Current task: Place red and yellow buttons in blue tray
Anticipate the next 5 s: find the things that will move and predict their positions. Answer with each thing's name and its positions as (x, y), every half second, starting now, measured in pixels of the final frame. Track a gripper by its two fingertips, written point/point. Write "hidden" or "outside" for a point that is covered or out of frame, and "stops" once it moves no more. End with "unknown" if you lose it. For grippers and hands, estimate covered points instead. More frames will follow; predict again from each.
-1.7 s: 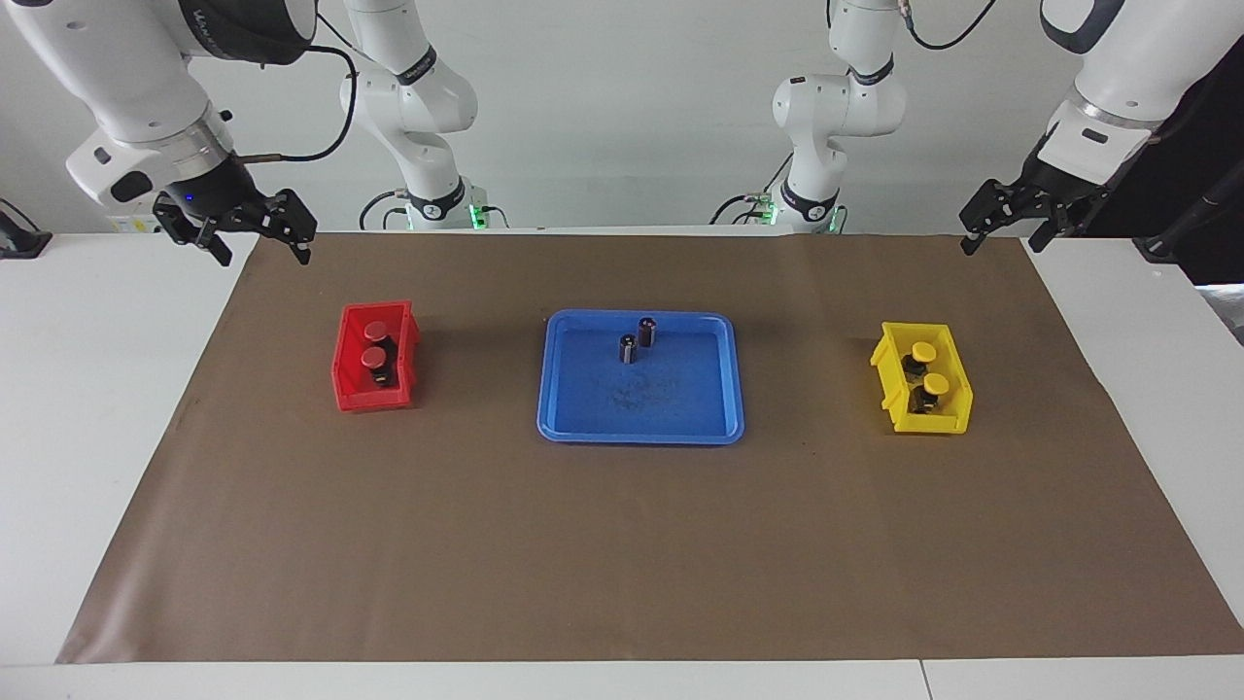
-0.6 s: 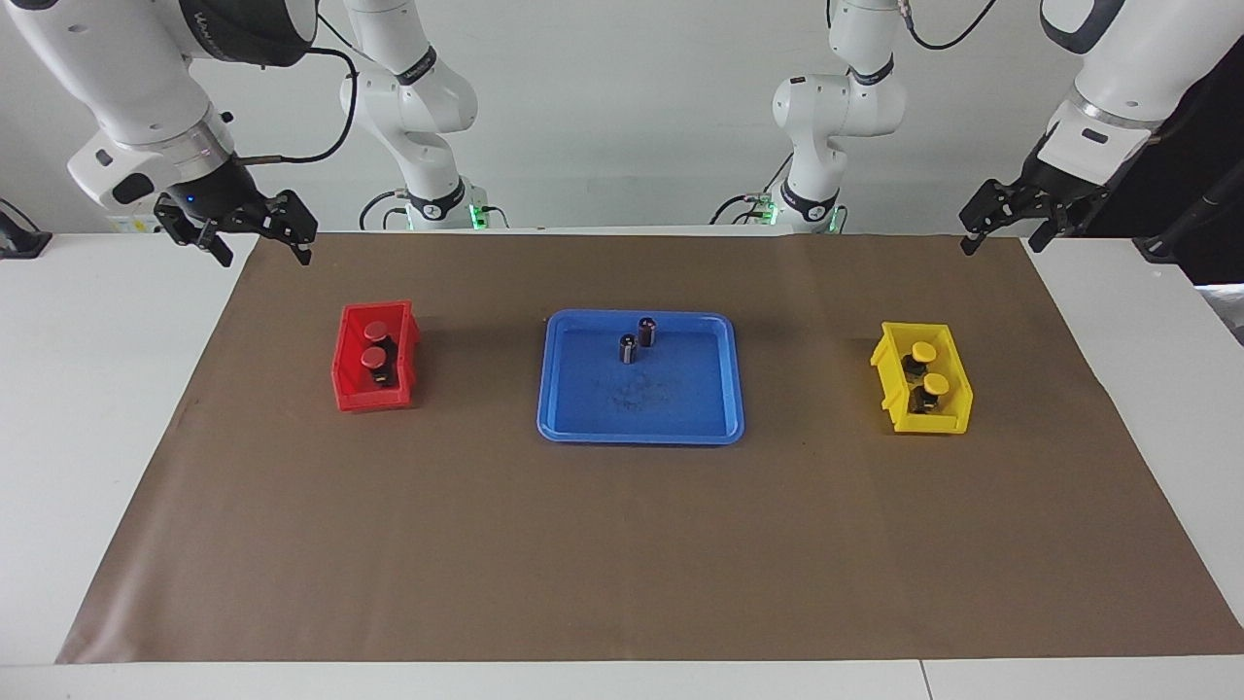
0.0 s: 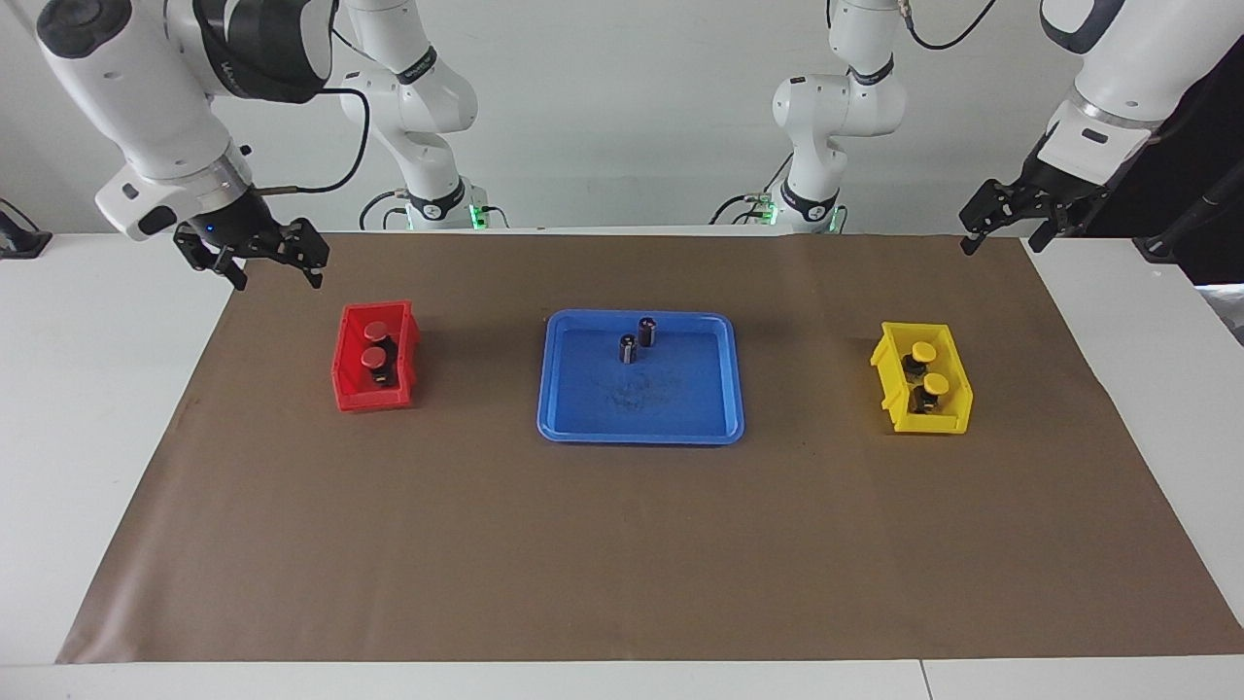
red push button: (377, 366) (377, 366) (377, 366) (377, 366) (377, 366) (377, 366) (379, 366) (379, 365) (377, 341) (526, 350) (606, 375)
robot's left gripper: (972, 250)/(1036, 246) (972, 250)/(1036, 246) (972, 250)/(1036, 246) (972, 250)/(1036, 246) (977, 239)/(1041, 237) (970, 277)/(1034, 275) (952, 331)/(1010, 330) (938, 352)/(984, 350) (925, 351)/(964, 349) (914, 354)/(952, 350) (912, 355)/(947, 352)
robot's right gripper: (242, 282)/(313, 280) (293, 329)/(357, 326) (333, 356)/(381, 353) (344, 363)/(385, 360) (355, 372)/(394, 369) (355, 371)/(393, 367) (356, 370)/(383, 367) (357, 366)/(382, 363) (349, 341)/(377, 337) (511, 348)/(539, 348) (611, 393)/(635, 396)

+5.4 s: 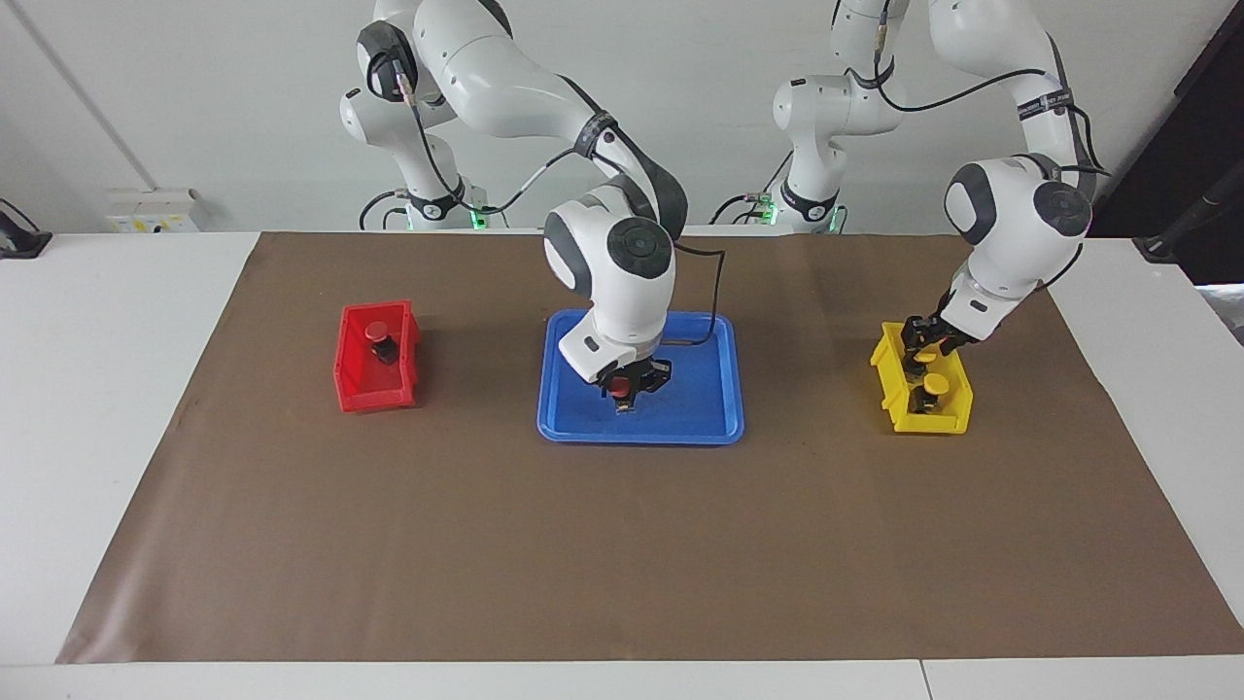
yellow push button: (917, 360) (920, 359) (918, 337) (812, 320) (730, 347) (694, 386) (673, 400) stops
robot's left gripper: (911, 356)/(944, 353) (913, 357)/(938, 355) (926, 327)/(950, 325) (808, 307)/(832, 301) (697, 350)/(720, 344) (674, 402)/(696, 395) (660, 396)/(682, 389) (660, 396)/(682, 389) (659, 402)/(685, 393) (665, 390)/(717, 373) (814, 371)/(870, 359)
robot's right gripper: (606, 394)/(630, 397) (601, 393)/(624, 396) (599, 397)/(635, 401) (577, 391)/(621, 393) (421, 331)/(467, 329) (354, 316)/(397, 309) (352, 334)/(389, 327) (360, 342)/(395, 336) stops

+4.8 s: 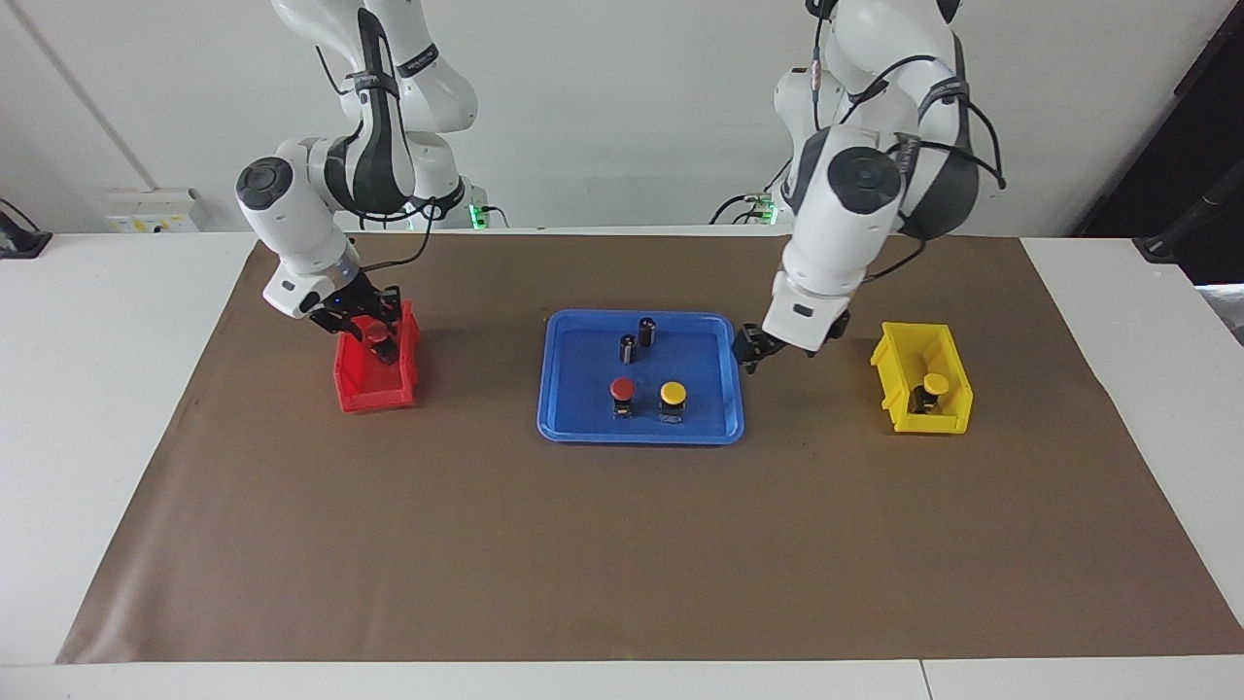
red push button: (381, 340) (379, 340) (372, 331) (468, 345) (548, 362) (573, 383) (575, 390) stops
yellow push button: (929, 393) (929, 393) (929, 393) (929, 393) (929, 393) (929, 393) (931, 387) (897, 364) (799, 363) (717, 381) (707, 398)
robot's left gripper: (753, 370)/(808, 355) (883, 375)/(939, 368) (945, 396)/(995, 390) (932, 388)/(970, 384) (922, 388)/(960, 384) (917, 389)/(952, 385) (925, 392)/(946, 390) (923, 348)/(946, 345) (759, 353)/(782, 347) (709, 385)/(730, 378) (696, 401)/(717, 395)
robot's right gripper: (362, 339)/(394, 332) (368, 338)/(390, 333) (352, 324)/(376, 319) (435, 323)/(463, 320) (536, 362)/(561, 359) (564, 378)/(588, 374) (564, 387)/(587, 383) (548, 388)/(602, 378) (423, 340)/(489, 340) (289, 271)/(357, 280) (195, 244)/(267, 248)

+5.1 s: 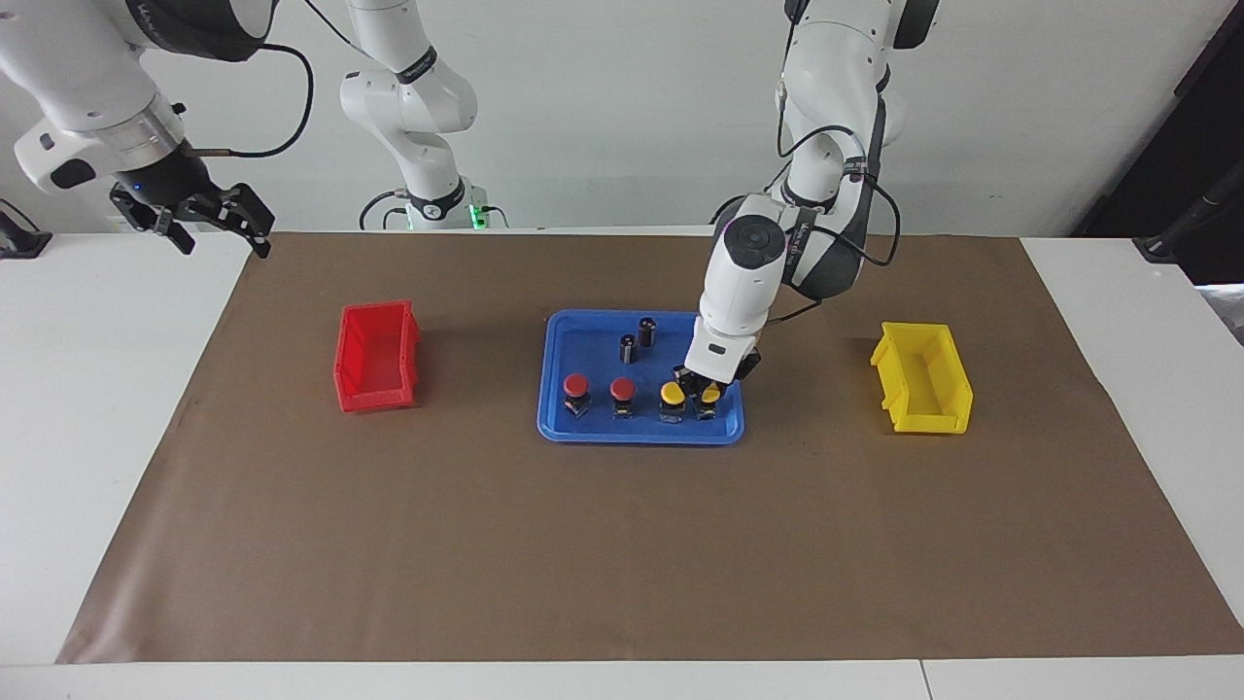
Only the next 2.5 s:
robot's left gripper: (696, 402)/(717, 395) (700, 403)/(720, 396) (701, 405)/(734, 393) (738, 365)/(786, 350) (846, 320)/(902, 311) (927, 273)/(987, 269)

